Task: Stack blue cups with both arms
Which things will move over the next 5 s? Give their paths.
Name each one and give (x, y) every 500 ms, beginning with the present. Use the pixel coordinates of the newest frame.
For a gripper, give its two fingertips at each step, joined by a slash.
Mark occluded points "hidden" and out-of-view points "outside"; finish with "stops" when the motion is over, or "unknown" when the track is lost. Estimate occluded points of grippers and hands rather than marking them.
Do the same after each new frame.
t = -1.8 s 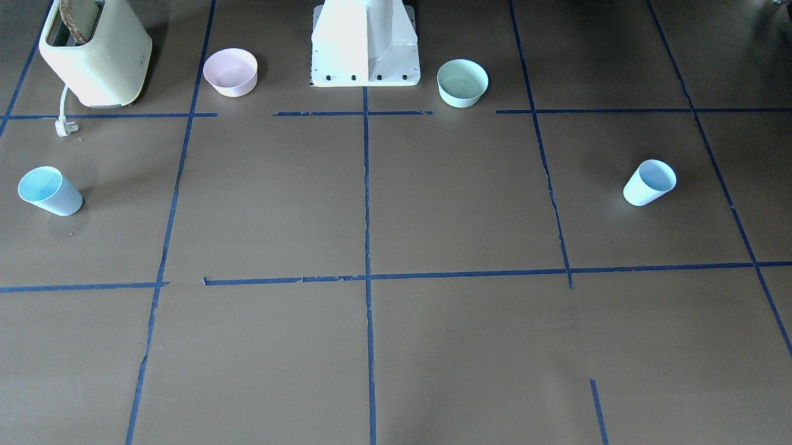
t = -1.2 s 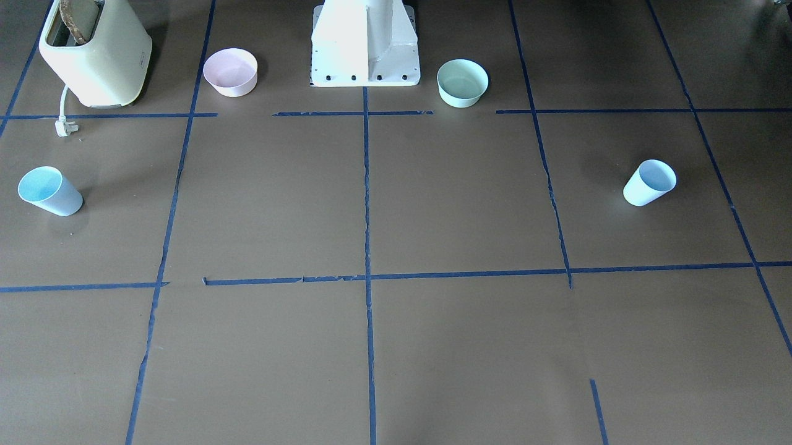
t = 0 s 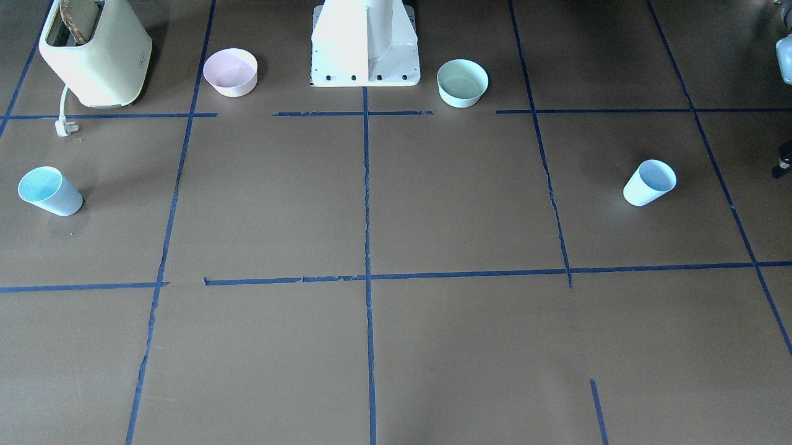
pale blue cup: (648, 182) (648, 182) (648, 182) (644, 184) (636, 189) (628, 194) (564, 205) (467, 213) (373, 220) stops
robot's left gripper: outside/(750, 179) (719, 183)/(680, 177) (699, 180)/(661, 177) (690, 180)/(655, 177) (666, 186)/(661, 185) (648, 196)/(647, 196) (582, 212)/(580, 211) (432, 217)/(431, 217) (385, 219)/(383, 219) (400, 214)/(370, 214) (492, 191)/(445, 185)

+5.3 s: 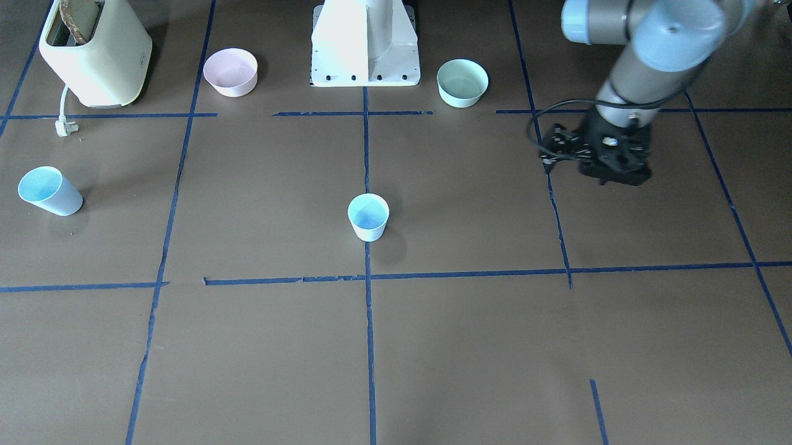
light blue cup: (51, 190) (51, 190) (51, 190) (51, 190) (51, 190) (52, 191) (58, 191) (63, 192) (173, 188) (301, 184) (359, 194)
robot's left gripper: (592, 181)/(543, 171) (791, 140)/(741, 129) outside/(779, 112) stops
robot's right gripper: outside outside outside (23, 195)/outside (32, 188)/outside (42, 184)/outside (34, 190)/(22, 192) (40, 193)/(38, 193) (137, 197)/(135, 197) (289, 180)/(287, 180) (339, 188)/(338, 187)

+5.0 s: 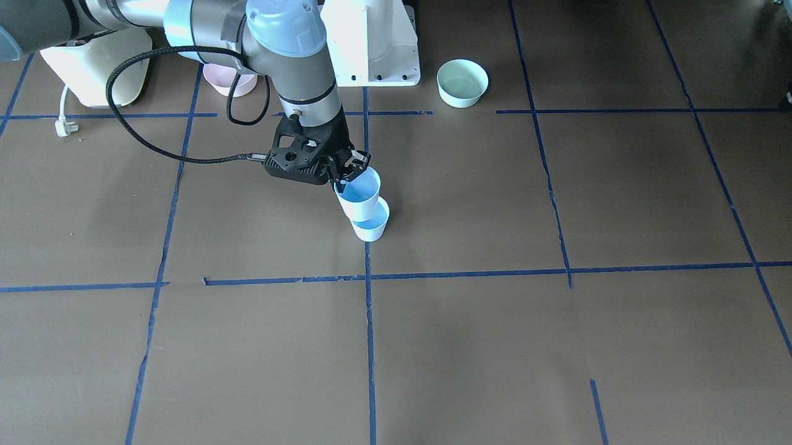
light blue cup: (359, 194) (363, 202) (368, 210) stops
robot's right gripper: (339, 188)/(337, 187) (345, 188)/(343, 188) (346, 189)/(344, 189) (361, 189)/(329, 184) (309, 209)/(260, 207) (108, 225)/(54, 238) outside outside stops

